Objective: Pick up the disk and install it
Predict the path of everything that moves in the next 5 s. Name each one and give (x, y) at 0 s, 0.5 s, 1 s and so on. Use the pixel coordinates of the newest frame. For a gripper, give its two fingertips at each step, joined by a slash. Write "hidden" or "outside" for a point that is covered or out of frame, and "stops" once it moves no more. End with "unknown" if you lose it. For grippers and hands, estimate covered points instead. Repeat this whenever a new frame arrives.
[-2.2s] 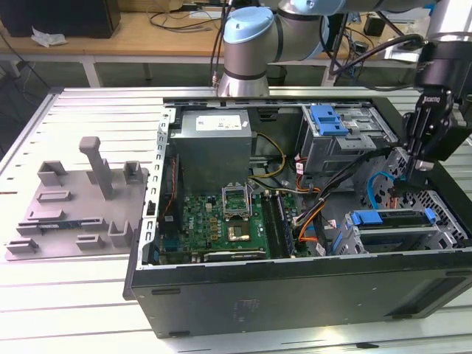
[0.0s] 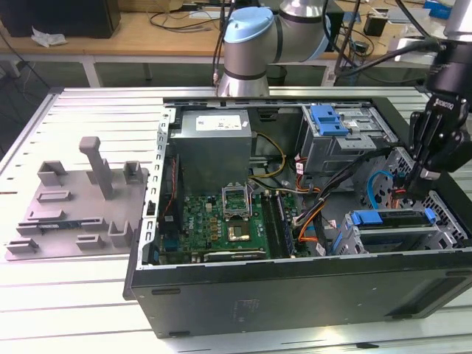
gripper: (415, 189)/(417, 191) (414, 191)/(416, 193) (411, 192)/(413, 195) (411, 195)/(413, 198) (410, 195)/(412, 198) (409, 196)/(411, 199) (409, 196)/(411, 199) (411, 198)/(414, 201) (411, 199)/(414, 202) stops

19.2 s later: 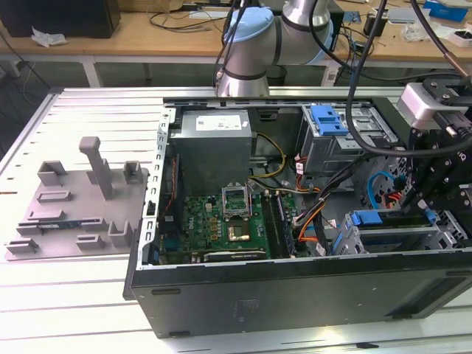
gripper: (409, 207)/(411, 211) (408, 207)/(410, 211) (407, 206)/(411, 213) (408, 198)/(417, 214) (414, 189)/(424, 205) (417, 183)/(427, 200) (418, 182)/(428, 198) (418, 182)/(428, 199) (418, 182)/(428, 199) (415, 178)/(425, 193) (410, 169)/(420, 183)

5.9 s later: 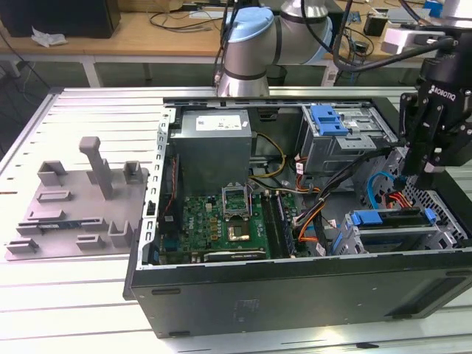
gripper: (409, 173)/(420, 184) (405, 173)/(416, 183) (399, 174)/(411, 183) (394, 176)/(405, 185) (392, 176)/(403, 184) stops

